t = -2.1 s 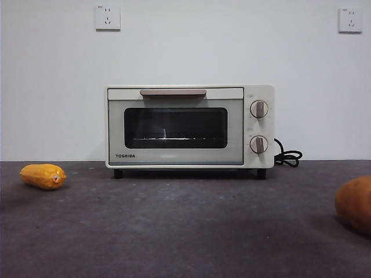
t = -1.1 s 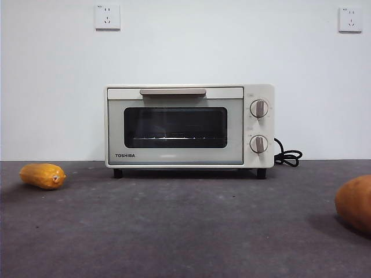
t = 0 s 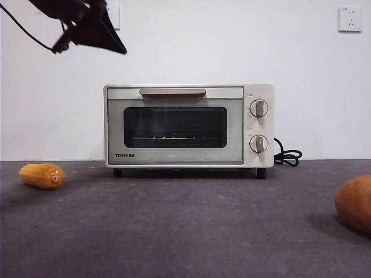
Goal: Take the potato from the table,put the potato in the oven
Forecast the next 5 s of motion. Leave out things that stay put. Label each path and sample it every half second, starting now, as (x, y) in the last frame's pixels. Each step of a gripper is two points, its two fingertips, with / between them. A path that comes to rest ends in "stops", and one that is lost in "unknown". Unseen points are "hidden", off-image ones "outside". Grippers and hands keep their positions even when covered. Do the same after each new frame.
toaster oven door: (175, 126) (175, 126) (175, 126) (175, 126) (174, 128) (173, 135) (172, 147) (171, 163) (171, 167) stops
left gripper: (125, 54)/(127, 52) (148, 67)/(150, 65) (155, 80)/(158, 78) (154, 89)/(157, 87) (149, 96)/(152, 95) (144, 118)/(148, 117) (140, 148)/(144, 147) (133, 158)/(138, 157) (156, 72)/(161, 71) outside outside

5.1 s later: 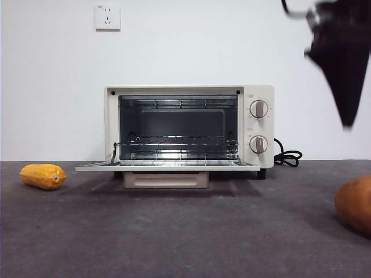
brown potato: (365, 205) (363, 205) (314, 140) (246, 82) (191, 91) (177, 118) (182, 120) (185, 119) (185, 121) (185, 126) (186, 128)
right gripper: (345, 128)/(350, 128) (325, 194)/(366, 199) (276, 144)/(332, 148) (217, 86)/(268, 94) (168, 91)/(205, 106) (158, 119)/(190, 131) (164, 123)/(194, 133) (167, 122)/(197, 132) (168, 124)/(197, 133) (163, 129)/(198, 140) (166, 103)/(214, 115)

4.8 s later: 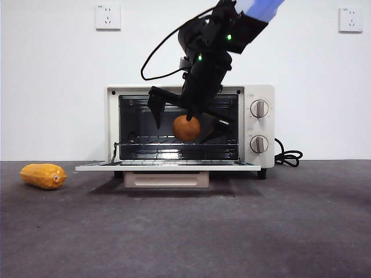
toaster oven door: (171, 167) (171, 167) (171, 167) (171, 167) (171, 167) (171, 167) (171, 167) (171, 167) (171, 165) (172, 157) (173, 141)
left gripper: outside outside outside outside (62, 143)/(66, 139) (65, 169)/(68, 166) (68, 177)/(72, 174) (74, 186)/(77, 183) (79, 182)/(82, 180) (85, 170)/(88, 167) (98, 146)/(100, 143)
right gripper: (158, 130)/(201, 143) (175, 71)/(229, 81) outside outside outside outside outside outside outside outside outside

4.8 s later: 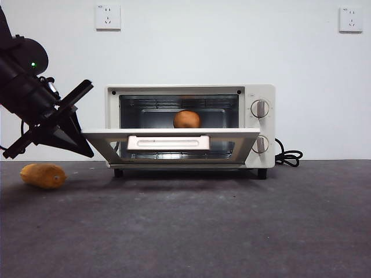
toaster oven door: (173, 146) (174, 131) (175, 127) stops
left gripper: (91, 158)/(94, 155) (109, 125)/(111, 122) (114, 102)/(117, 99) (118, 91)/(120, 88) (118, 89)/(120, 86) (114, 72)/(116, 69) outside outside outside outside outside

